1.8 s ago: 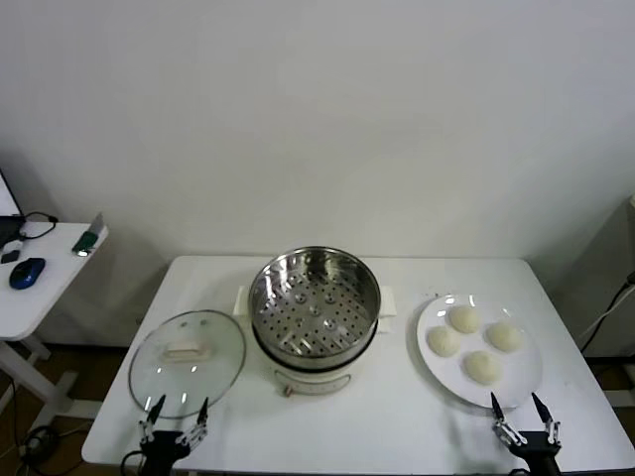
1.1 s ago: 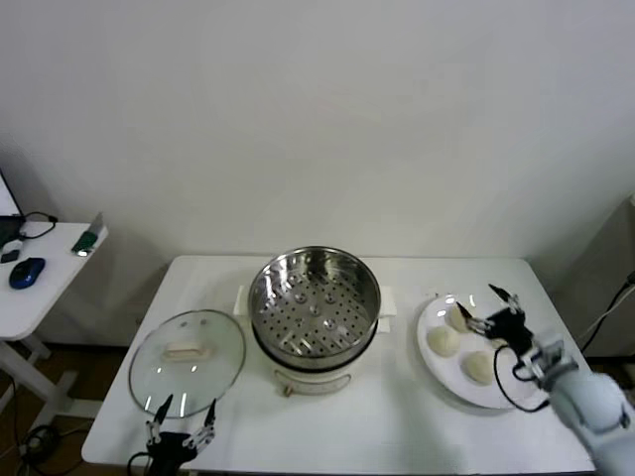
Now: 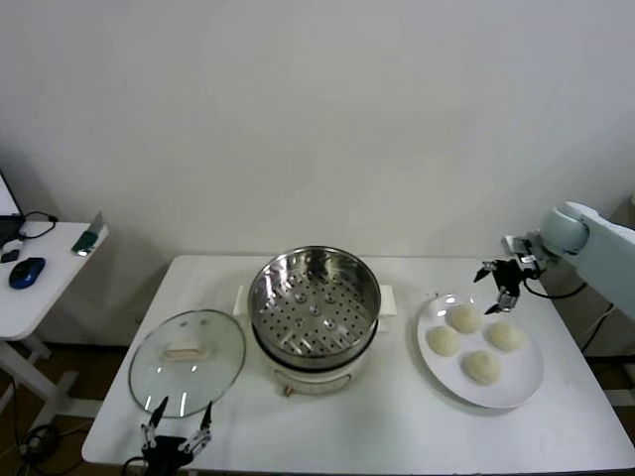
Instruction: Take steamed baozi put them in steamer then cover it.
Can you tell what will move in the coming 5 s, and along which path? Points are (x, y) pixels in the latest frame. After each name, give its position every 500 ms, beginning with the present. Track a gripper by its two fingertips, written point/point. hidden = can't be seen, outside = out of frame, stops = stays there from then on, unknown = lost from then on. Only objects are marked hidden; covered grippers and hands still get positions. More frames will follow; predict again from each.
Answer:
white baozi: (464, 318) (463, 318) (461, 318) (459, 313) (423, 290) (365, 257) (330, 275) (317, 281) stops
robot's right gripper: (474, 284)/(483, 316) (466, 299)/(475, 329) (461, 302)/(470, 332) (461, 302)/(469, 327) (423, 244)/(440, 268) (342, 256)/(372, 271) (311, 273)/(341, 278) (299, 280)/(329, 286) (313, 259)/(349, 271) (422, 250)/(448, 280) (456, 301)/(469, 336)

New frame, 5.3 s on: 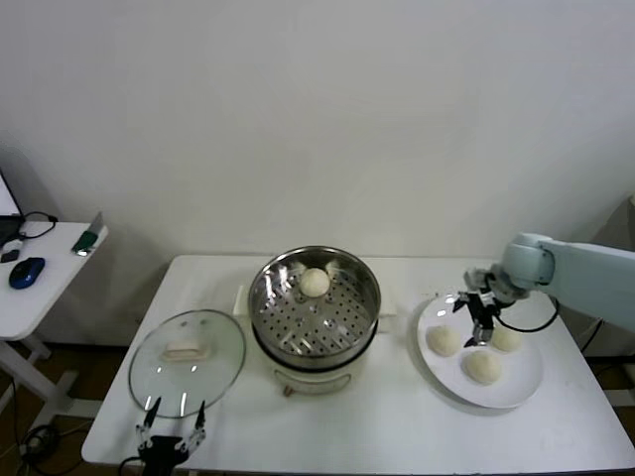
white baozi: (443, 340) (443, 340) (442, 339) (432, 300) (364, 253) (295, 281) (285, 301) stops
robot's right gripper: (452, 316)/(462, 351) (441, 324)/(447, 356) (441, 327)/(445, 353) (433, 274)/(439, 301) (343, 235)/(348, 264) (288, 276)/(293, 305) (279, 292)/(284, 320) (289, 279)/(296, 315) (415, 263)/(427, 301) (477, 327)/(489, 366) (485, 348)/(495, 386)

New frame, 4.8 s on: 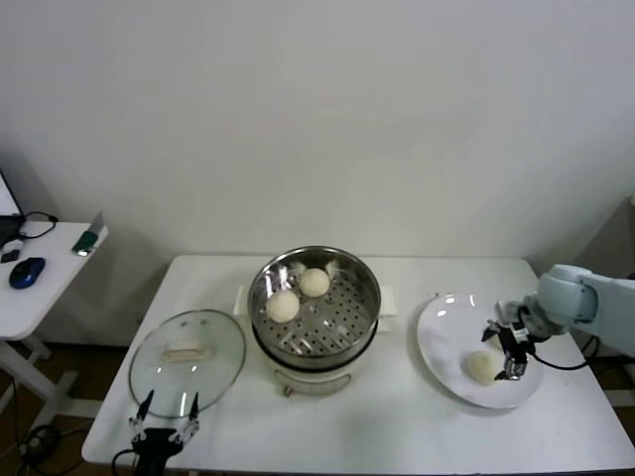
white baozi: (482, 367) (483, 366) (460, 306) (408, 263) (329, 306) (314, 336) stops
robot's right gripper: (484, 343)/(495, 382) (481, 352)/(489, 384) (471, 324)/(480, 353) (381, 238)/(405, 265) (307, 308)/(342, 320) (294, 336)/(329, 342) (295, 321)/(336, 328) (400, 243)/(432, 270) (492, 275)/(512, 309) (507, 306)/(521, 340) (504, 319)/(515, 352)

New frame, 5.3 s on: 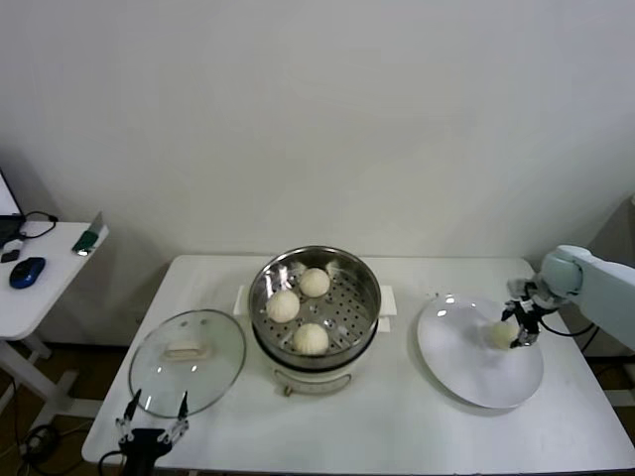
white baozi: (503, 335) (478, 286) (443, 250) (363, 268) (346, 286) (345, 304) (344, 311) stops
robot's left gripper: (139, 390)/(184, 391) (138, 389)/(183, 390) (144, 383)/(188, 385) (138, 381)/(184, 383) (134, 380)/(180, 381) (133, 378)/(179, 379) (131, 374)/(177, 374) (120, 357)/(168, 356) (116, 344)/(165, 346) (117, 337)/(163, 352) (148, 348)/(167, 370)
robot's right gripper: (503, 322)/(511, 349) (496, 304)/(504, 330) (434, 223)/(442, 252) (355, 248)/(362, 279) (343, 288)/(351, 318) (344, 293)/(352, 324) (343, 273)/(351, 310) (346, 207)/(335, 243) (427, 194)/(400, 218) (492, 272)/(457, 285) (498, 338)/(459, 348)

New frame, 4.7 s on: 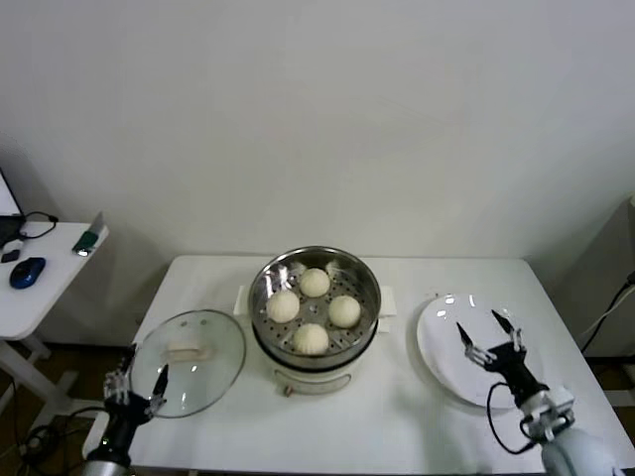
glass lid with white handle: (188, 363) (188, 363) (188, 363) (188, 363) (182, 354) (174, 340) (165, 325) (170, 296) (213, 286) (281, 290) (317, 295)
robot's left gripper: (132, 344)/(166, 364) (151, 344)/(166, 366) (168, 339)/(178, 361) (172, 328)/(181, 349) (176, 334)/(180, 344) (178, 333)/(179, 335) (158, 310)/(160, 312) (137, 269)/(139, 271) (190, 253)/(192, 255) (261, 254)/(262, 256) (307, 259)/(307, 261)
robot's right gripper: (497, 310)/(461, 321) (497, 347)/(458, 355) (503, 356)/(462, 362) (508, 366)/(466, 371) (505, 371)/(463, 375) (500, 376)/(458, 380) (505, 373)/(462, 377) stops

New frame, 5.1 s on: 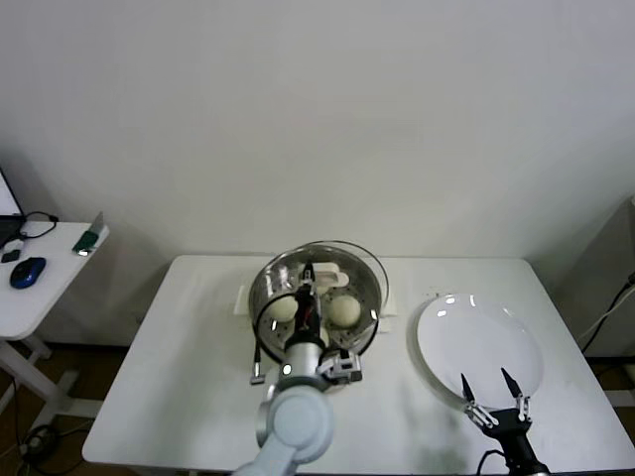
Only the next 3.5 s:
robot's left gripper: (309, 261)/(310, 263) (312, 268)/(313, 270) (307, 268)/(308, 270) (309, 271)/(309, 273) (308, 269)/(309, 280) (295, 262)/(308, 290) (221, 274)/(262, 295) (185, 327)/(229, 335)
robot's right gripper: (508, 371)/(467, 375) (508, 372)/(467, 376) (511, 376)/(470, 379) (512, 376)/(471, 379) (510, 375)/(469, 379) (509, 373)/(468, 377) (523, 363)/(480, 363) (530, 363)/(487, 360)

